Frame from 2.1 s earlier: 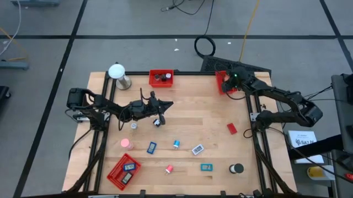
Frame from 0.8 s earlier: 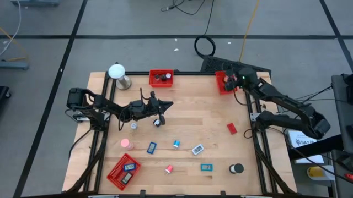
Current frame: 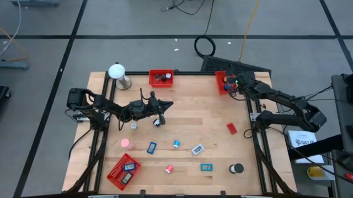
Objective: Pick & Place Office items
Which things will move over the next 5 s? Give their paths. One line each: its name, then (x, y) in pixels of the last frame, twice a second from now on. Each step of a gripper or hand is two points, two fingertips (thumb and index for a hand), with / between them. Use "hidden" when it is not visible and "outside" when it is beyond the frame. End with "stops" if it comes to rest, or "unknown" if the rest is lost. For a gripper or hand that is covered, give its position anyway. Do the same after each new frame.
robot's left gripper: (173, 102)/(174, 103) (173, 102)/(174, 103) (173, 102)/(174, 103) (173, 102)/(174, 103) (173, 102)/(174, 103) (174, 104)/(175, 105) (170, 110)/(170, 111) (144, 118)/(148, 121) (134, 120)/(142, 125) (148, 138)/(154, 142) (147, 145)/(156, 150)
robot's right gripper: (242, 87)/(242, 87) (241, 88)/(242, 88) (237, 88)/(237, 88) (235, 87)/(235, 87) (230, 91)/(230, 91) (213, 102)/(213, 102) (212, 103)/(212, 103) (211, 103)/(211, 103) (210, 105)/(210, 105) stops

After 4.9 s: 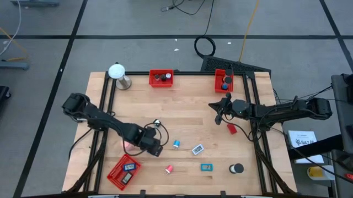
robot's left gripper: (147, 145)/(156, 150) (148, 146)/(155, 149) (147, 144)/(152, 146) (150, 145)/(154, 149) (126, 172)/(130, 176) (122, 172)/(127, 174) (122, 173)/(129, 177) (114, 174)/(119, 177) (126, 167)/(126, 167) (151, 141)/(151, 141) (157, 133)/(157, 133)

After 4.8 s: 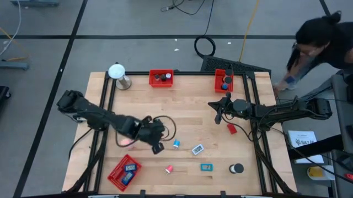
hand on the left: (280, 91)/(275, 92) (280, 94)/(276, 96) (281, 91)/(276, 92) (313, 70)/(309, 71) outside outside outside outside outside outside outside
hand on the right: outside (328, 87)/(330, 96) outside (336, 54)/(334, 59) outside outside outside outside outside outside outside
robot's left gripper: (164, 135)/(164, 135) (143, 125)/(145, 126) (131, 122)/(138, 127) (128, 125)/(136, 128) (130, 125)/(136, 127) (137, 112)/(141, 115) (148, 82)/(151, 85) (154, 75)/(157, 78) (163, 75)/(165, 78) (166, 77)/(168, 80) (167, 78)/(169, 81)

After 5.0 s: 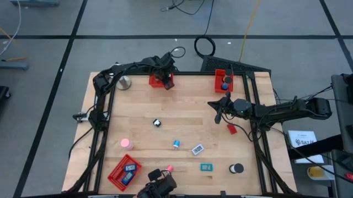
robot's left gripper: (167, 78)/(169, 81) (167, 81)/(169, 84) (168, 81)/(170, 84) (167, 77)/(170, 82) (173, 80)/(174, 82) (167, 80)/(167, 80) (167, 96)/(167, 96) (167, 100)/(167, 101) stops
robot's right gripper: (208, 103)/(208, 103) (208, 103)/(208, 103) (207, 103)/(207, 103) (207, 103)/(207, 103) (207, 103)/(207, 103) (207, 101)/(207, 101) (206, 102)/(206, 102) (203, 107)/(204, 107) (202, 129)/(204, 125) (218, 140)/(218, 140) (227, 149)/(227, 149)

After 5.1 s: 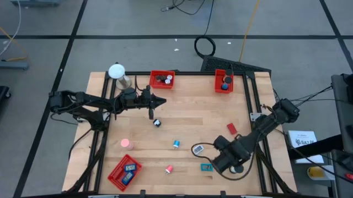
black-capped bottle with white label: (236, 168) (236, 168) (236, 168) (236, 168) (236, 168) (236, 168) (236, 168) (236, 168) (236, 168) (231, 162) hidden
robot's right gripper: (229, 151)/(229, 151) (243, 166)/(245, 164) (249, 174)/(257, 167) (248, 175)/(256, 165) (248, 173)/(255, 163) (245, 174)/(251, 163) (241, 174)/(247, 163) (238, 171)/(243, 159) (235, 170)/(237, 161) (230, 164)/(233, 158) (211, 135)/(213, 129)

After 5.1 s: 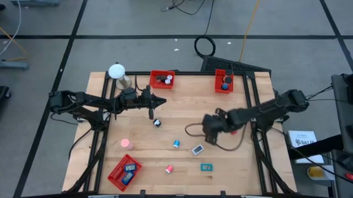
black-capped bottle with white label: hidden hidden hidden hidden (205, 121) (206, 121) (206, 122) (205, 130) (204, 134) stops
robot's right gripper: (207, 131)/(210, 125) (204, 120)/(206, 114) (204, 120)/(207, 115) (204, 121)/(207, 113) (203, 120)/(207, 111) (204, 119)/(207, 108) (203, 117)/(205, 111) (205, 94)/(206, 91) (212, 112)/(214, 107) (210, 137)/(212, 125) (205, 140)/(205, 130)

